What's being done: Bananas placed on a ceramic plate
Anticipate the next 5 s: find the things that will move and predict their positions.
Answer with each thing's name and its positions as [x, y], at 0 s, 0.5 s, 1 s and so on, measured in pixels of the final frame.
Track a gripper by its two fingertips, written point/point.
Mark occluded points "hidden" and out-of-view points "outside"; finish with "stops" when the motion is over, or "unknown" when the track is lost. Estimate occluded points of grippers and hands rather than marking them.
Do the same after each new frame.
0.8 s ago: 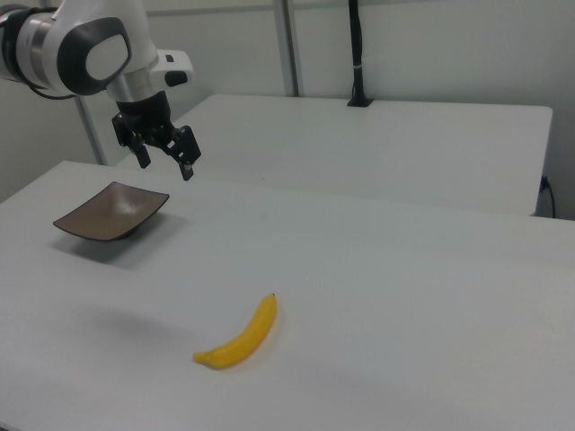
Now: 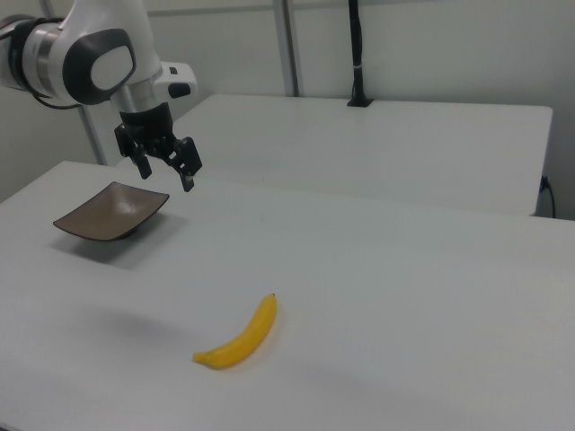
yellow banana: [245, 341] [245, 341] [245, 341] [245, 341] [245, 341] [245, 341] [246, 338] [247, 331] [243, 320] [199, 267] [154, 215]
black robot gripper: [146, 177]/[188, 189] [166, 195]/[207, 208] [186, 213]/[226, 227] [203, 241]/[243, 255] [217, 277]/[256, 290] [231, 313]/[269, 325] [241, 326]/[273, 336] [247, 324]/[270, 331] [248, 316]/[262, 321] [204, 262]/[218, 268] [161, 209]/[174, 216]

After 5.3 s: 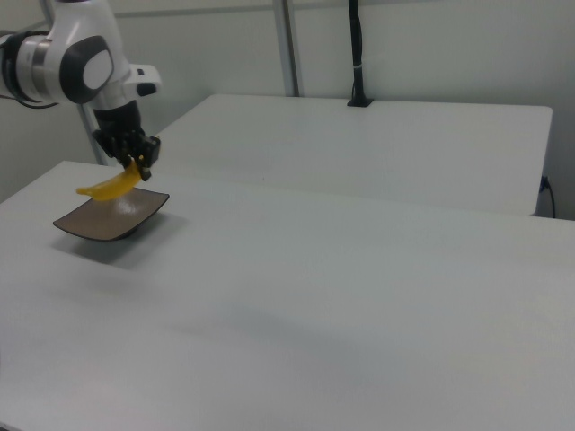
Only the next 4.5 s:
yellow banana: [124, 179] [116, 180] [113, 187] [115, 197] [117, 207] [119, 214] stops
black robot gripper: [131, 173]/[145, 180] [121, 177]/[133, 183] [116, 184]/[128, 190] [117, 195]/[129, 201] [115, 202]/[131, 209] [108, 202]/[135, 214] [108, 186]/[138, 200] [108, 169]/[141, 183] [111, 145]/[144, 159] [117, 147]/[153, 161]

